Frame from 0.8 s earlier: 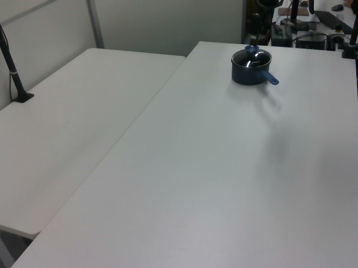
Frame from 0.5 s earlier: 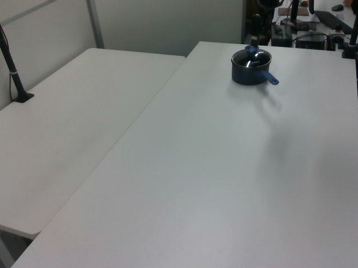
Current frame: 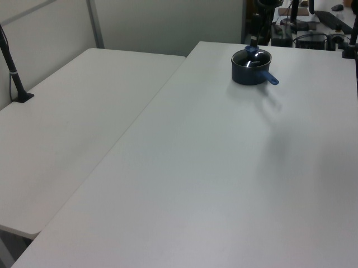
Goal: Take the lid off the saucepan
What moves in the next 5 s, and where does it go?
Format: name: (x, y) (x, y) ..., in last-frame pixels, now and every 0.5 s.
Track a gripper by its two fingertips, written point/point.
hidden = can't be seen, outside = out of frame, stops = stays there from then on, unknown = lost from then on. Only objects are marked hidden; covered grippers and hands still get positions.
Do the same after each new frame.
glass lid with blue knob: (252, 57) (252, 57) (252, 57) (252, 57) (252, 57) (253, 55) (253, 52) (259, 66) (259, 101) (257, 125) (254, 130)
gripper: (263, 37)/(254, 46) (270, 35)/(258, 43) (271, 31)/(250, 31) (261, 45)/(242, 42) (260, 49)/(242, 48) (258, 51)/(244, 52) (257, 42)/(245, 43) (259, 57)/(246, 61) (265, 104)/(254, 111) (258, 115)/(248, 122) (265, 114)/(249, 125)

